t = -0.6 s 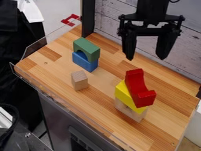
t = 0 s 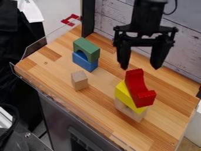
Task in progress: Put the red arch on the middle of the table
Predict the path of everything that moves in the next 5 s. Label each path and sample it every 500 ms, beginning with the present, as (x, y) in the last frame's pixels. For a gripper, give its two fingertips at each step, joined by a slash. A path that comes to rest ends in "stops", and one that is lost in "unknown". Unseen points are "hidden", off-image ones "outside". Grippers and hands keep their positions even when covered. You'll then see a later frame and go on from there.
red arch block: (139, 89) (139, 89) (139, 89) (139, 89) (139, 89) (140, 89) (139, 85) (131, 64) (121, 51) (120, 66) (123, 81)
black robot gripper: (124, 69)/(156, 68) (127, 76)/(159, 75) (130, 84)/(161, 81) (131, 91)/(161, 88) (129, 97)/(160, 92) (132, 98)/(157, 93) (131, 94)/(151, 90) (126, 73)/(141, 67) (120, 59)/(130, 52) (119, 74)/(128, 66) (120, 89)/(128, 81)

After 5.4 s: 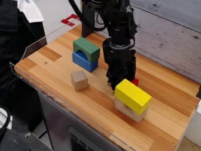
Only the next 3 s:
black robot gripper: (116, 91)/(131, 80) (115, 65)/(133, 54) (122, 36)/(145, 27) (139, 61)/(168, 54) (148, 77)/(178, 69) (149, 76)/(177, 67) (149, 76)/(177, 67)

